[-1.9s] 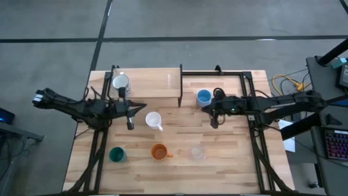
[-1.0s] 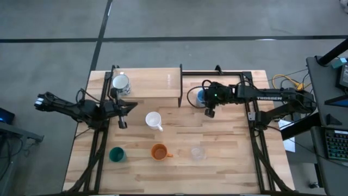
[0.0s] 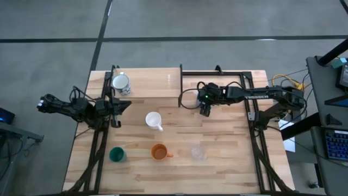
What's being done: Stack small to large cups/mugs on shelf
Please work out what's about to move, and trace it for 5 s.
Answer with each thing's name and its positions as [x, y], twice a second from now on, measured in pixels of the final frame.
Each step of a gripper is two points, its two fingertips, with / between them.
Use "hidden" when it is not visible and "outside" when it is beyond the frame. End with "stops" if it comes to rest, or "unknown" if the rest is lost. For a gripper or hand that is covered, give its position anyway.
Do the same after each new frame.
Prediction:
blue mug: [204, 98] [204, 98] [204, 98] [204, 98] hidden hidden [197, 86] [187, 86] [176, 85] [166, 83] [162, 81]
robot's right gripper: [199, 104]/[201, 98] [199, 105]/[201, 99] [200, 103]/[200, 101] [201, 101]/[201, 101] [203, 94]/[203, 94] [201, 90]/[201, 90] [198, 90]/[198, 90] [184, 90]/[184, 90] [174, 90]/[174, 90] [166, 89]/[166, 89] [164, 86]/[164, 86]

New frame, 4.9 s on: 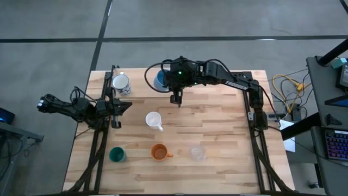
blue mug: [163, 81] [158, 81] [152, 82] [152, 84] [154, 86] stops
robot's left gripper: [134, 104]/[134, 104] [134, 104]/[134, 104] [134, 104]/[134, 104] [134, 104]/[134, 104] [134, 104]/[134, 104] [134, 104]/[134, 104] [133, 104]/[133, 104] [133, 104]/[133, 104] [134, 105]/[134, 105] [142, 107]/[142, 107] [156, 111]/[156, 111]
robot's right gripper: [164, 87]/[164, 87] [158, 86]/[158, 86] [154, 88]/[154, 88] [152, 91]/[152, 91] [154, 92]/[154, 92] [154, 91]/[154, 90] [154, 92]/[154, 89] [154, 93]/[154, 88] [159, 98]/[159, 93] [178, 114]/[178, 110] [195, 117]/[195, 114]

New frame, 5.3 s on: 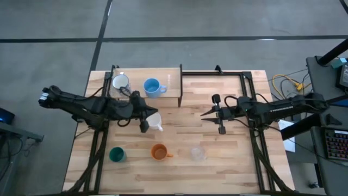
blue mug: [153, 88] [153, 88] [153, 88] [153, 88] [153, 88] [153, 88] [153, 88] [151, 87] [148, 86] [145, 85] [145, 85]
robot's left gripper: [158, 109]/[158, 109] [155, 103]/[155, 103] [154, 95]/[154, 95] [153, 89]/[153, 95] [153, 87]/[154, 93] [152, 87]/[153, 93] [152, 89]/[153, 93] [152, 91]/[152, 91] [149, 91]/[149, 91] [148, 90]/[148, 90] [148, 89]/[148, 89]
robot's right gripper: [201, 119]/[201, 116] [207, 120]/[207, 118] stops

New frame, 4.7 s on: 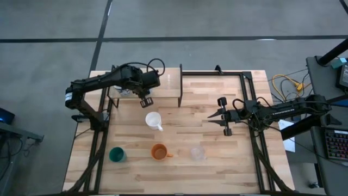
robot's left gripper: [147, 90]/[147, 90] [148, 90]/[148, 90] [148, 90]/[148, 90] [148, 90]/[148, 90] [148, 90]/[148, 90] [148, 89]/[149, 90] [148, 88]/[149, 90] [149, 85]/[150, 87] [154, 104]/[155, 107] [149, 133]/[150, 135] [138, 151]/[139, 153]

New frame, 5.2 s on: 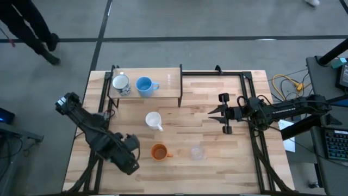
robot's left gripper: [132, 158]/[133, 160] [125, 164]/[127, 165] [121, 162]/[123, 163] [121, 163]/[123, 165] [121, 163]/[123, 164] [120, 162]/[124, 165] [118, 159]/[125, 164] [118, 158]/[124, 163] [119, 159]/[123, 162] stops

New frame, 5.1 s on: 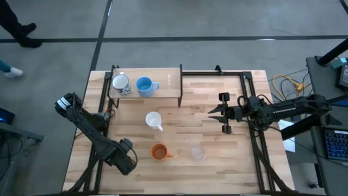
green cup: hidden hidden hidden [153, 121] [151, 99] [147, 74] [140, 66] [134, 58] [132, 61] [130, 64] [130, 67]
robot's left gripper: [121, 161]/[124, 163] [123, 164]/[123, 164] [127, 164]/[127, 164] [147, 144]/[147, 144] [149, 102]/[149, 102] [141, 68]/[141, 68] [135, 61]/[135, 61] [134, 60]/[134, 60] [132, 63]/[132, 63] [131, 67]/[131, 67] [132, 70]/[132, 70]
robot's right gripper: [208, 116]/[208, 114] [208, 116]/[208, 114] [208, 116]/[208, 114] [208, 116]/[208, 114] [207, 117]/[207, 114] [206, 115]/[206, 113] [202, 110]/[202, 107] [204, 102]/[204, 99] stops

